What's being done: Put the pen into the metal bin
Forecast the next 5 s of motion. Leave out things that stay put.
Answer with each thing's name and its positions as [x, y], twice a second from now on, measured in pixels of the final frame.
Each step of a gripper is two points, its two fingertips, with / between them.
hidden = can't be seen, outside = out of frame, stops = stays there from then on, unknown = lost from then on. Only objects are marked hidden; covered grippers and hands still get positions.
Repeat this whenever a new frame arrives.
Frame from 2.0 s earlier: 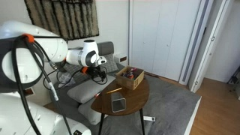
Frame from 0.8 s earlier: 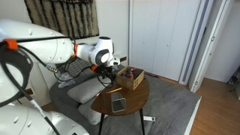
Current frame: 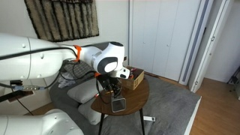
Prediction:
gripper: [115, 97]/[109, 89] [118, 102]/[113, 92] [123, 98]/[120, 89] [126, 99]/[122, 88] [122, 104]/[118, 93] [121, 101]/[119, 95] [117, 95]/[117, 94] [118, 95]/[117, 93] [120, 88]/[114, 85] [114, 82]/[108, 78] [115, 88]/[110, 83]

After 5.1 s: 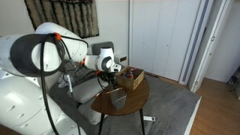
yellow pen: [114, 90] [114, 90] [114, 90] [114, 90] [114, 90] [114, 90] [114, 91] [114, 89] [112, 85] [112, 86] [112, 87]
gripper: [115, 89]/[110, 84] [115, 94]/[111, 89] [113, 92]/[111, 90] [113, 89]/[113, 89] [114, 88]/[112, 86] [116, 92]/[111, 87] [114, 93]/[112, 91] [113, 92]/[113, 92] [111, 85]/[111, 84] [107, 83]/[106, 82] [106, 85]/[105, 85]

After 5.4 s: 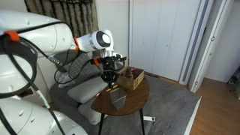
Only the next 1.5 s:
yellow pen: [112, 88] [114, 92] [117, 96] [119, 99]
gripper: [112, 89]/[111, 89] [114, 91]/[113, 91] [114, 91]/[113, 91] [118, 87]/[110, 88]

